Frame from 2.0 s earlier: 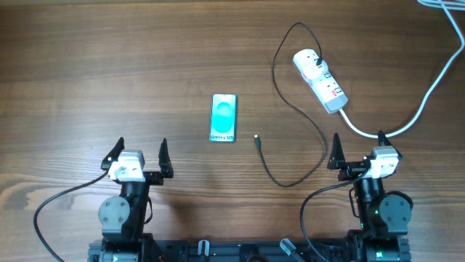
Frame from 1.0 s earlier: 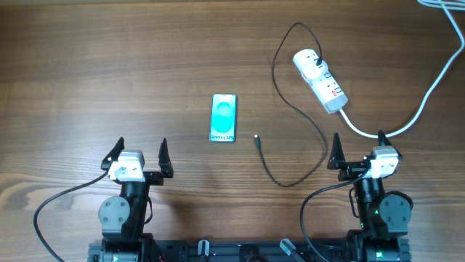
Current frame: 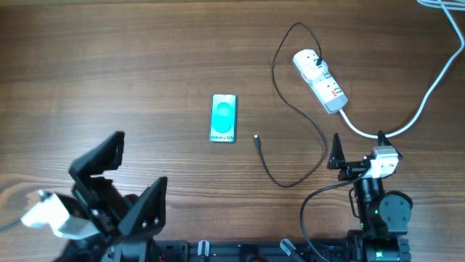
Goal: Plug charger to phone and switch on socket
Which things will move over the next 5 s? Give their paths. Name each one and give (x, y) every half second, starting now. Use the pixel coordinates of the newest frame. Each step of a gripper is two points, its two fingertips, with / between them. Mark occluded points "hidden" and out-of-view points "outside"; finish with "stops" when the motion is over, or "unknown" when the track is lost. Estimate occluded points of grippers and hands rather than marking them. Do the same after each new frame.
robot's left gripper: (121, 129)/(161, 168) (157, 111)/(198, 102) (198, 107)/(235, 106) (209, 114)/(243, 112) (204, 117)/(236, 115) (212, 119)/(244, 118) (208, 122)/(241, 122) (207, 115)/(239, 118) (206, 119)/(237, 122) (209, 117)/(238, 120) (210, 120)/(241, 124)

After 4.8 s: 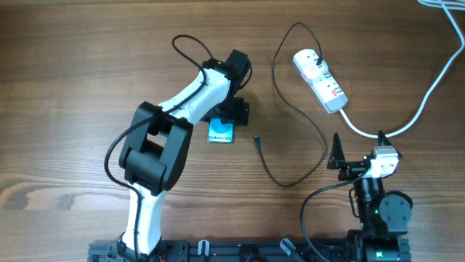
phone with turquoise screen: (222, 119) (222, 119) (222, 119) (222, 119) (222, 119) (222, 119) (222, 119) (222, 119) (223, 118) (224, 116) (232, 112)
robot's left gripper: (211, 121)/(240, 124) (209, 120)/(240, 124) (206, 118)/(237, 121) (205, 119)/(237, 121) (205, 120)/(237, 122) (208, 121)/(239, 123) (210, 121)/(237, 123) (212, 121)/(235, 123) (214, 122)/(234, 123) (215, 119)/(236, 117) (224, 119)/(244, 110)

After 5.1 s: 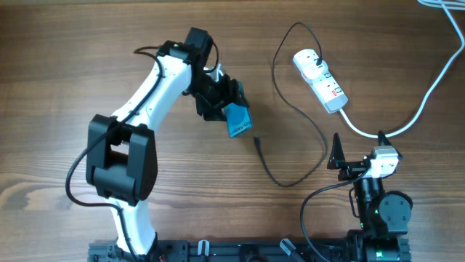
phone with turquoise screen: (234, 111) (232, 89) (230, 75) (230, 75) (230, 74) hidden hidden hidden hidden hidden (229, 73)
robot's left gripper: (229, 117)/(247, 107) (231, 93)/(237, 72) (230, 86)/(231, 62) stops
robot's right gripper: (337, 134)/(377, 132) (337, 134)/(377, 132) (318, 145)/(328, 138) (335, 144)/(363, 146) (291, 125)/(326, 119) (215, 87)/(254, 82) (215, 81)/(244, 79) (221, 79)/(239, 78) (221, 78)/(239, 77) (227, 79)/(234, 78) (231, 77)/(232, 78)

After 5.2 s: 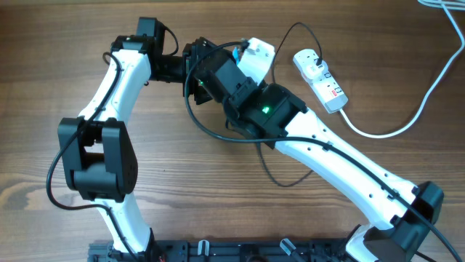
phone with turquoise screen: (229, 73) (232, 70) (232, 71) hidden hidden (215, 90) (190, 91) (150, 93) stops
robot's left gripper: (229, 91)/(231, 55) (230, 83)/(230, 61) (230, 81)/(230, 63) (230, 78)/(230, 66) (230, 74)/(230, 71) (228, 75)/(228, 74) (198, 90)/(199, 90) (146, 94)/(146, 93) (143, 92)/(143, 91) stops
robot's right gripper: (234, 75)/(235, 75) (242, 78)/(242, 79) (236, 80)/(237, 81) (233, 79)/(233, 81) (231, 77)/(231, 79) (225, 57)/(248, 91) (297, 82)/(339, 94) (261, 131)/(280, 128) (257, 150)/(269, 147) (258, 149)/(267, 147) (260, 149)/(264, 148)

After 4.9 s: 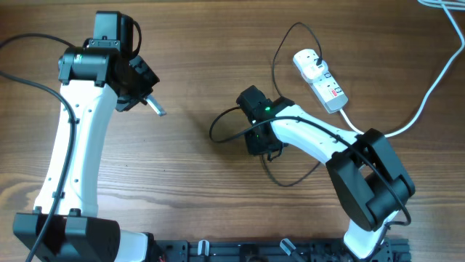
phone with turquoise screen: (147, 93) (147, 93) (147, 92) (173, 81) (199, 69) (225, 57) stops
black charger cable: (294, 108) (294, 108) (293, 106) (288, 104) (283, 102) (278, 100) stops
robot's left gripper: (142, 91)/(143, 91) (142, 91)/(143, 91) (142, 90)/(143, 90) (194, 54)/(194, 54) (224, 59)/(225, 58) stops
robot's right gripper: (260, 149)/(264, 148) (261, 150)/(265, 149) (260, 147)/(260, 147) (244, 127)/(245, 127) (235, 128)/(236, 127) (236, 121)/(236, 121) stops

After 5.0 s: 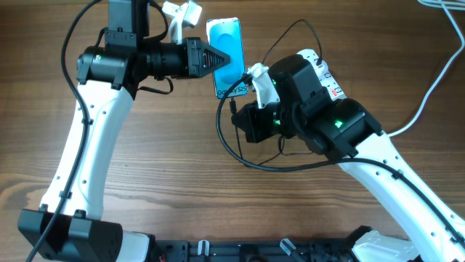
phone with turquoise screen: (227, 57) (226, 57) (226, 57) (226, 57) (225, 56) (224, 56) (223, 54) (223, 54) (222, 54) (220, 52) (217, 55)
robot's right gripper: (234, 120)/(235, 119) (234, 119)/(234, 119) (234, 118)/(234, 118) (234, 117)/(234, 117) (234, 117)/(234, 117) (234, 116)/(234, 116) (231, 115)/(232, 115) (235, 113)/(235, 113) (233, 112)/(233, 111) (229, 109)/(230, 109) (227, 109)/(228, 109)

